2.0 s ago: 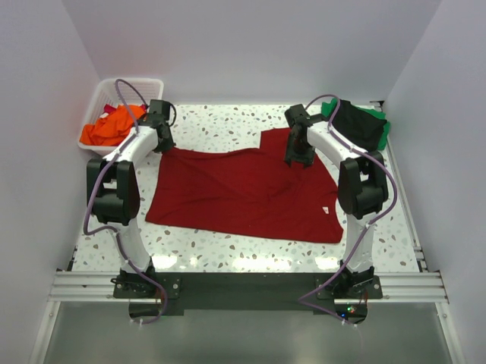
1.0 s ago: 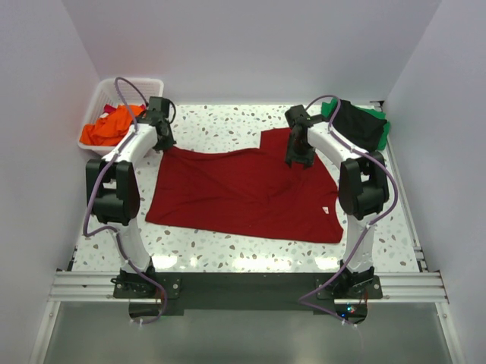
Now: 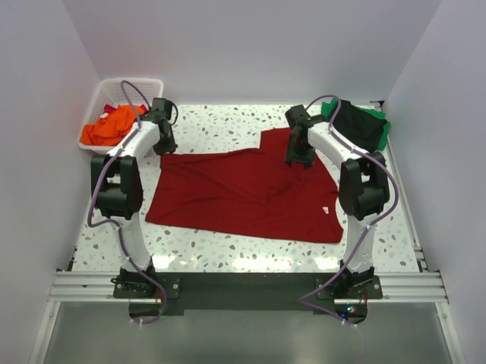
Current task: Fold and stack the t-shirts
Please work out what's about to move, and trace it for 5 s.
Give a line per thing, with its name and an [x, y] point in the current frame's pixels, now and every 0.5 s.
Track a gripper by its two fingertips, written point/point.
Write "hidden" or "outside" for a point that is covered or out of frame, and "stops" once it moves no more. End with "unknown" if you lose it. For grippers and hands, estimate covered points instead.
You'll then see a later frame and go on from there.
dark red t-shirt: [248, 190] [248, 190] [248, 190] [249, 190] [251, 190] [255, 190] [260, 191] [263, 192] stops
robot's left gripper: [166, 154]/[170, 153] [168, 169]/[173, 168] [166, 174]/[171, 173] [173, 199]/[177, 198] [174, 213]/[179, 211] [180, 223]/[185, 222] [188, 233]/[194, 232] [188, 213]/[194, 211] [176, 184]/[181, 182] [180, 177]/[184, 175] [175, 171]/[181, 169]
robot's right gripper: [292, 166]/[303, 168] [295, 173]/[308, 175] [296, 179]/[309, 182] [299, 178]/[312, 182] [302, 178]/[314, 181] [305, 178]/[317, 182] [308, 177]/[320, 181] [312, 177]/[324, 181] [315, 175]/[327, 178] [314, 170]/[327, 174] [312, 171]/[325, 174]

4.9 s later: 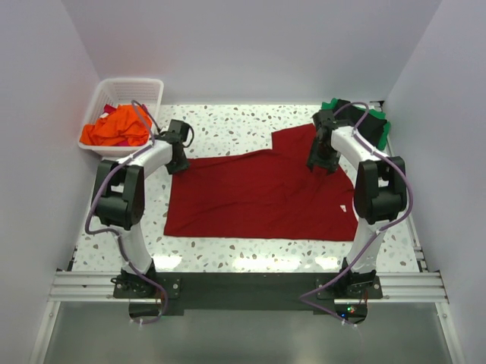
robot's left gripper: [176, 172]/[181, 170] [175, 170]/[182, 168] [175, 170]/[181, 168] [175, 167]/[180, 165] [177, 165]/[177, 165] [177, 158]/[177, 158] [176, 150]/[176, 150] [177, 151]/[177, 151] stops
robot's right gripper: [313, 170]/[326, 174] [311, 171]/[324, 174] [312, 172]/[325, 175] [312, 172]/[325, 175] [312, 172]/[325, 175] [312, 171]/[325, 174] [306, 131]/[320, 134] [303, 131]/[316, 134] [306, 120]/[319, 123] [315, 121]/[326, 125] [310, 120]/[319, 124]

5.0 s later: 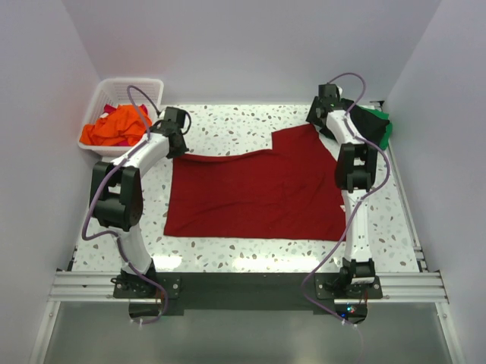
dark red t-shirt: [264, 192] [264, 192] [264, 192] [264, 191] [264, 190] [264, 195] [264, 202] stops
robot's left gripper: [178, 154]/[178, 154] [178, 154]/[178, 154] [178, 154]/[178, 154] [174, 146]/[174, 146] [172, 149]/[172, 149] [167, 161]/[167, 161] [167, 177]/[167, 177] [170, 187]/[170, 187] [170, 196]/[170, 196] [166, 203]/[173, 199] [165, 200]/[173, 196]
robot's right gripper: [310, 120]/[320, 124] [307, 123]/[316, 125] [312, 127]/[312, 127] [315, 124]/[315, 124] [325, 115]/[325, 115] [334, 131]/[334, 131] [338, 156]/[338, 156] [341, 171]/[341, 171] [342, 180]/[342, 180] [341, 189]/[345, 190] [337, 190]/[346, 194]

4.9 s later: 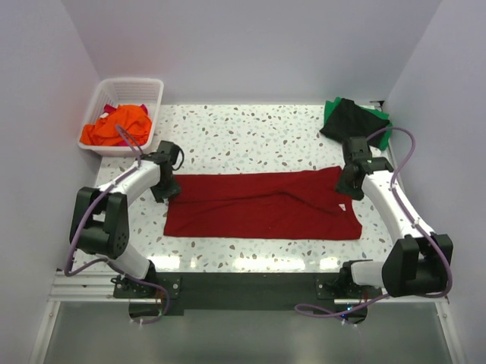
robot's left gripper: [164, 202]/[173, 197] [170, 193]/[179, 189] [174, 190]/[183, 186] [174, 189]/[183, 185] [174, 189]/[183, 185] [173, 188]/[183, 184] [173, 189]/[183, 185] [175, 187]/[184, 183] [182, 179]/[193, 178] [183, 197]/[195, 196] [183, 204]/[196, 202]
robot's right gripper: [342, 192]/[351, 196] [317, 184]/[325, 187] [299, 174]/[307, 176] [301, 175]/[301, 175] [302, 178]/[302, 178] [298, 205]/[298, 205] [284, 222]/[294, 224] [299, 206]/[312, 207] [305, 195]/[318, 200] [303, 203]/[318, 209] [312, 200]/[327, 208]

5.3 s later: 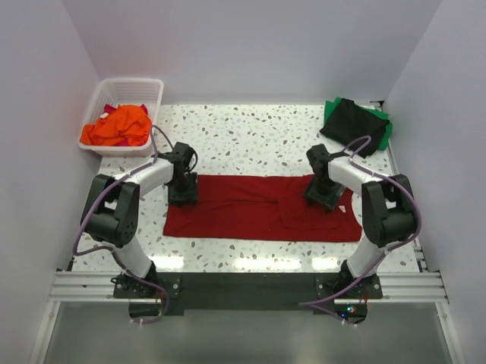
dark red t-shirt: [262, 208] [262, 208] [262, 208] [262, 208] [262, 205] [261, 202] [258, 194] [254, 187] [252, 183] stops
robot's left gripper: [182, 207]/[195, 205] [181, 205]/[195, 204] [179, 195]/[194, 194] [178, 208]/[193, 206] [178, 209]/[194, 207] [178, 219]/[194, 217] [178, 229]/[194, 226] [185, 236]/[202, 233] [188, 225]/[205, 223] [185, 195]/[202, 197] [191, 185]/[208, 188]
robot's right gripper: [311, 204]/[325, 212] [311, 204]/[325, 212] [311, 204]/[325, 212] [311, 204]/[325, 211] [309, 200]/[324, 206] [308, 188]/[323, 193] [303, 173]/[317, 177] [296, 157]/[309, 160] [292, 149]/[305, 152] [291, 135]/[305, 138] [291, 134]/[305, 137]

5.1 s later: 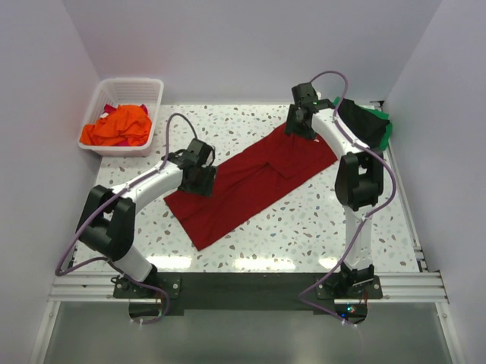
robot's left gripper: [192, 192]/[208, 195] [195, 206]/[211, 209] [196, 211]/[212, 213] [204, 221]/[220, 223] [219, 240]/[234, 245] [231, 251]/[246, 260] [244, 253]/[257, 263] [254, 253]/[265, 264] [250, 225]/[264, 236] [229, 204]/[247, 209] [204, 229]/[222, 230]
robot's right gripper: [291, 134]/[305, 138] [288, 145]/[303, 148] [286, 147]/[300, 151] [281, 142]/[296, 145] [274, 139]/[289, 141] [258, 141]/[273, 140] [246, 140]/[262, 138] [241, 139]/[256, 137] [241, 136]/[256, 134] [264, 109]/[283, 109] [302, 182]/[320, 183]

